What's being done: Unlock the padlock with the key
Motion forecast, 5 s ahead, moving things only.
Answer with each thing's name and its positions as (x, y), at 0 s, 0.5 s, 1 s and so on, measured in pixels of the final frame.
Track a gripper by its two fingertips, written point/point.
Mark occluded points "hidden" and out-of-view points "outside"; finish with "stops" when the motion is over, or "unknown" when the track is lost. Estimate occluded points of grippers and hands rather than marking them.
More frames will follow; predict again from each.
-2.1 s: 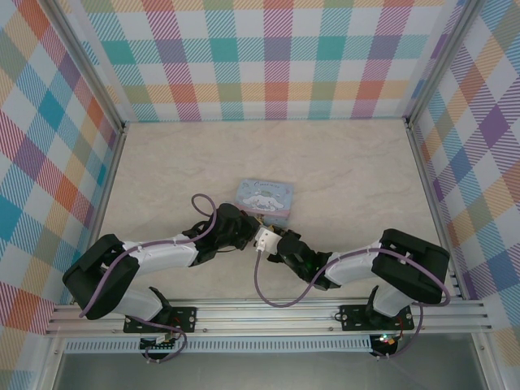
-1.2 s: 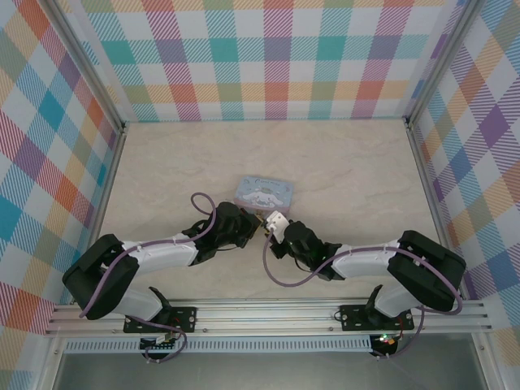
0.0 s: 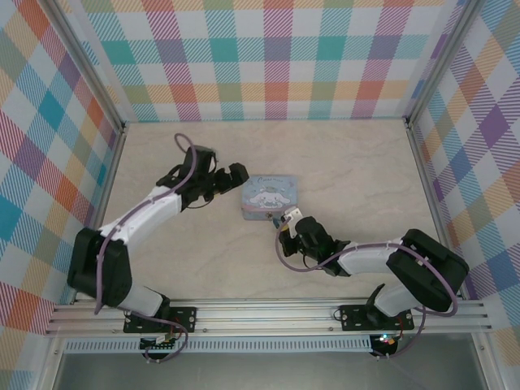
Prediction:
robot's left gripper: (221, 188)/(244, 176) (229, 190)/(253, 187) (224, 201)/(248, 197) (217, 211)/(242, 206) (209, 192)/(235, 186) (213, 188)/(238, 184) (216, 196)/(241, 192) stops
robot's right gripper: (280, 231)/(280, 230) (284, 229)/(284, 229) (287, 227)/(287, 227) (287, 228)/(287, 228) (287, 232)/(293, 233) (277, 220)/(291, 219) (270, 214)/(281, 214) (268, 216)/(276, 216) (272, 218)/(277, 218) (275, 219)/(277, 219) (276, 219)/(276, 219)

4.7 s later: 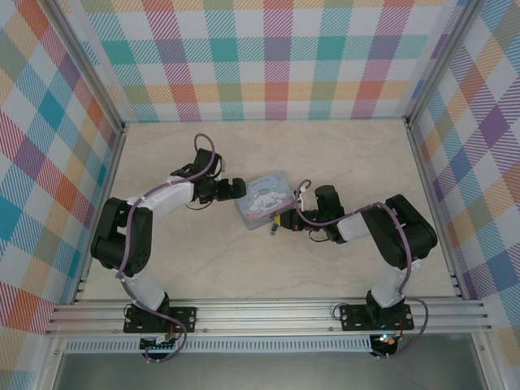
small blue padlock: (275, 226) (278, 224) (281, 220) (284, 213) (296, 216) (306, 227) (300, 242) (289, 255) (286, 255) stops
small silver key: (272, 233) (275, 232) (277, 228) (280, 220) (293, 222) (304, 234) (299, 250) (289, 263) (286, 264) stops
robot's left gripper: (216, 196)/(240, 191) (214, 199)/(238, 195) (215, 203)/(239, 197) (216, 203)/(240, 197) (217, 202)/(241, 196) (207, 177)/(231, 173) (187, 180)/(213, 179) (182, 182)/(210, 182) stops
robot's right gripper: (276, 220)/(276, 220) (278, 219)/(278, 219) (284, 214)/(284, 214) (287, 207)/(287, 207) (298, 210)/(298, 210) (309, 217)/(310, 217) (302, 238)/(303, 238) (288, 247)/(288, 247) (285, 248)/(286, 248) (284, 251)/(284, 251) (282, 251)/(283, 251)

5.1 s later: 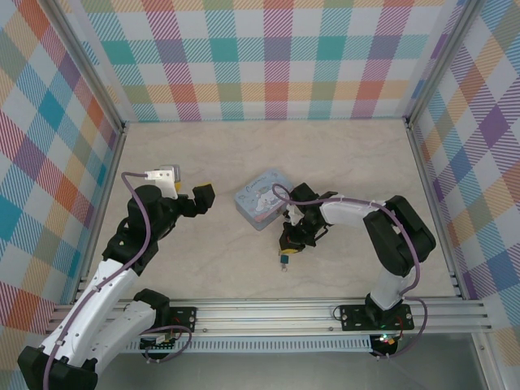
robot's left gripper: (180, 183)/(209, 184) (180, 184)/(208, 185) (178, 185)/(207, 185) (168, 179)/(199, 178) (165, 176)/(196, 175) (163, 177)/(195, 176) (160, 178)/(193, 176) (160, 180)/(193, 176) (149, 184)/(182, 180) (149, 201)/(180, 198) (160, 195)/(190, 195)
robot's right gripper: (282, 251)/(283, 251) (281, 250)/(286, 251) (282, 239)/(291, 240) (296, 215)/(313, 212) (316, 208)/(345, 202) (340, 200)/(370, 199) (347, 205)/(375, 207) (340, 195)/(366, 193) (343, 183)/(369, 182) stops

